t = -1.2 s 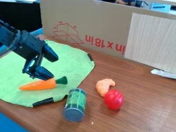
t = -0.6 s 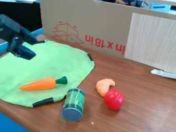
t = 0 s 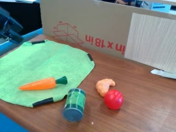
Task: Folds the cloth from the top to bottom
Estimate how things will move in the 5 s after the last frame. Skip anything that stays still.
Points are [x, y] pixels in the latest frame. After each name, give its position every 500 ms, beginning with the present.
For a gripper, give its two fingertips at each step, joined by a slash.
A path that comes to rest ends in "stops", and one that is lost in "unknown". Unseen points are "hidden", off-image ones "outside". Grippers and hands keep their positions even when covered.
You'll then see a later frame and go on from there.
green cloth: [42, 72] [42, 72] [42, 72] [42, 72] [42, 72] [42, 72] [42, 72] [42, 71] [42, 69] [41, 66] [41, 66]
orange toy carrot: [45, 84] [45, 84] [45, 84] [45, 84] [45, 84] [45, 84] [45, 84] [45, 84] [44, 82] [44, 80] [44, 79]
black robot gripper: [23, 28]/[22, 40] [33, 28]/[33, 38] [38, 28]/[39, 38] [36, 29]/[38, 40] [37, 33]/[39, 43] [38, 36]/[39, 43] [38, 36]/[39, 44] [39, 38]/[40, 44] [41, 35]/[40, 39] [42, 30]/[41, 34] [41, 30]/[40, 34]

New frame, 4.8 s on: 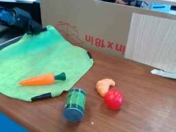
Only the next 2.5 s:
green cloth: [41, 65] [41, 67] [40, 69] [40, 72] [40, 75] [40, 78]
black robot gripper: [42, 28]/[41, 31] [40, 34]/[39, 37] [37, 39]/[36, 43] [34, 47]/[34, 52] [32, 55]/[32, 62] [29, 61]/[30, 70]

